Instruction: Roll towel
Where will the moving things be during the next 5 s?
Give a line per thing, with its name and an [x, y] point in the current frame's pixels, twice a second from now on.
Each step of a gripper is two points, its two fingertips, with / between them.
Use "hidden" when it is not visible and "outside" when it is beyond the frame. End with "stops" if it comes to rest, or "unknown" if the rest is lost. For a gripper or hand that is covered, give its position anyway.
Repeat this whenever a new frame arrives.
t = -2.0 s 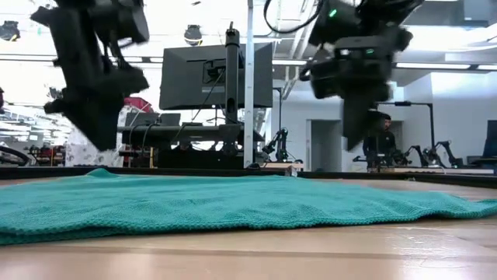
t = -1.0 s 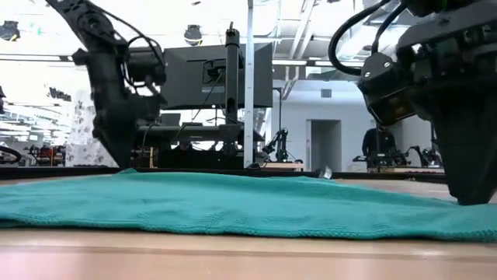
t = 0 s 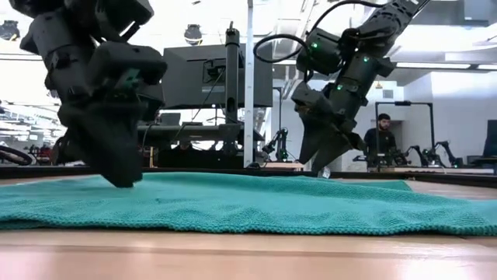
robot's left gripper: [130, 188]/[136, 181] [115, 202]/[122, 194] [98, 195]/[104, 186] [167, 117]/[168, 106] [142, 37]/[126, 14] [18, 27]/outside outside outside outside outside outside
robot's right gripper: [302, 163]/[313, 171] [310, 185]/[320, 189] [308, 174]/[317, 180] [278, 121]/[283, 132] outside/[364, 22] outside outside/[457, 210] outside/[437, 212] outside/[443, 215] outside/[444, 216] outside/[478, 242]

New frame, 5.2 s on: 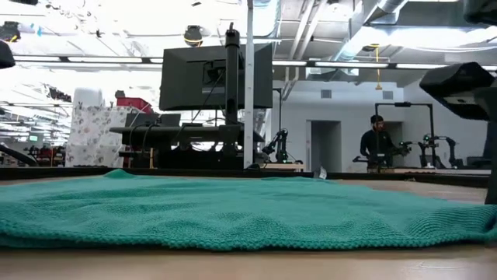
teal towel: [247, 212] [248, 222] [248, 186] [248, 175] [245, 198] [241, 208] [241, 207] [241, 208] [245, 215] [248, 223] [248, 187]

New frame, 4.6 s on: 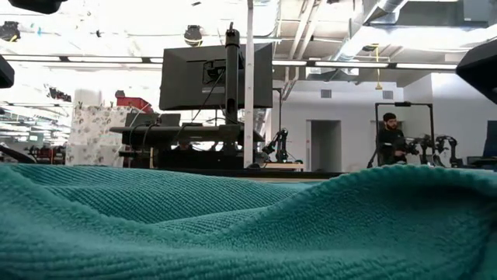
teal towel: [248, 224] [248, 178] [248, 132] [248, 137] [248, 155] [248, 193] [248, 225] [248, 232] stops
robot's left gripper: outside outside outside outside outside outside outside [14, 126]/outside outside outside outside

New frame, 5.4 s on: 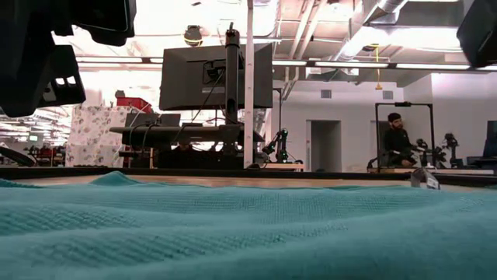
robot's left gripper: [11, 107]/outside [8, 107]/outside [18, 79]/outside outside outside outside outside outside outside outside outside
robot's right gripper: outside outside outside outside outside outside outside outside [172, 97]/outside outside outside

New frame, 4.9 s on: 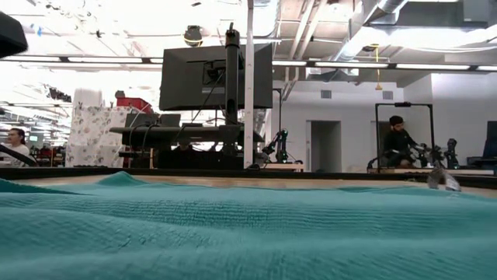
teal towel: [248, 232] [248, 189] [248, 156] [248, 169] [248, 201] [248, 202] [248, 205] [248, 210] stops
robot's left gripper: outside outside outside outside outside [41, 174]/[41, 174] [74, 177]/[65, 174] [103, 129]/[86, 122] [92, 161]/[72, 154] [6, 199]/outside [112, 45]/[103, 13]

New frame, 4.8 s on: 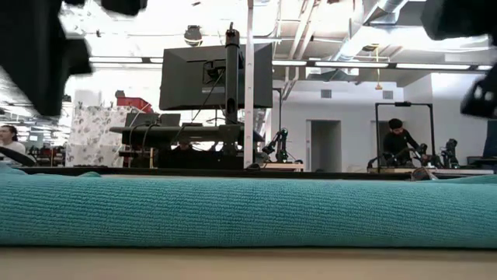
teal towel: [248, 212] [248, 212] [248, 212] [248, 212] [248, 212] [248, 212] [248, 160] [248, 154] [248, 177] [248, 194] [247, 198]
robot's left gripper: [39, 122]/[22, 103] outside outside [11, 91]/outside [6, 203]/outside [14, 205]/outside outside outside outside outside outside
robot's right gripper: outside outside outside outside outside outside outside outside outside outside outside/[486, 192]

